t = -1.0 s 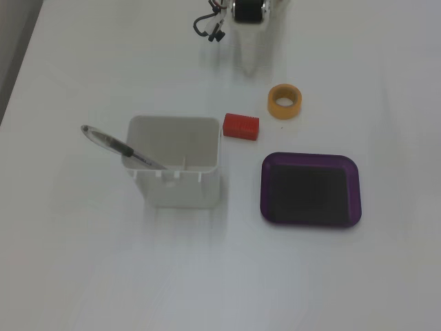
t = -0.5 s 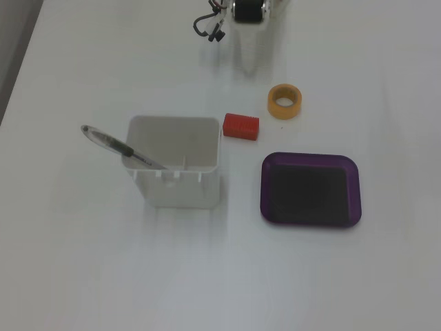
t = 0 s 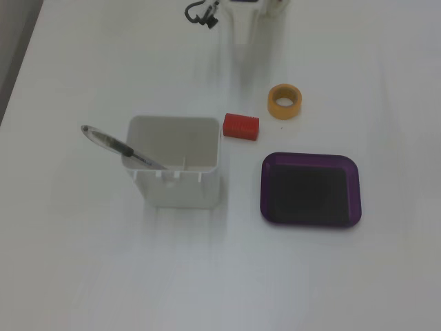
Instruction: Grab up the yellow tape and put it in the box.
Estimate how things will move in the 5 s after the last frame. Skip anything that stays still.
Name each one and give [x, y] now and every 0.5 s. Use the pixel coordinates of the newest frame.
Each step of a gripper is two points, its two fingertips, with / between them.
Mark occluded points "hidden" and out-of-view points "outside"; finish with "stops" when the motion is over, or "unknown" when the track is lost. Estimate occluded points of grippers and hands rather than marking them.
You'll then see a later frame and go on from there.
yellow tape roll: [285, 101] [285, 101] [285, 101] [285, 101] [285, 101] [289, 86] [355, 50] [369, 105] [349, 157] [331, 175] [326, 180]
white robot gripper: [242, 61]/[243, 57] [259, 74]/[259, 63] [276, 86]/[276, 68] [293, 99]/[292, 74] [289, 103]/[288, 76] [289, 85]/[288, 74] [352, 50]/[349, 41] [367, 104]/[363, 93] [348, 156]/[345, 145] [332, 173]/[329, 162] [330, 184]/[325, 164]

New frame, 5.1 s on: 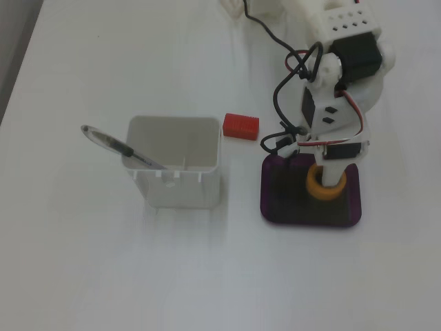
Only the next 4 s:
white robot gripper: [330, 186]/[325, 163] [319, 118]/[315, 102] [308, 50]/[305, 40] [269, 25]/[269, 19] [260, 62]/[260, 57] [258, 77]/[258, 71] [258, 72]/[258, 68] stops

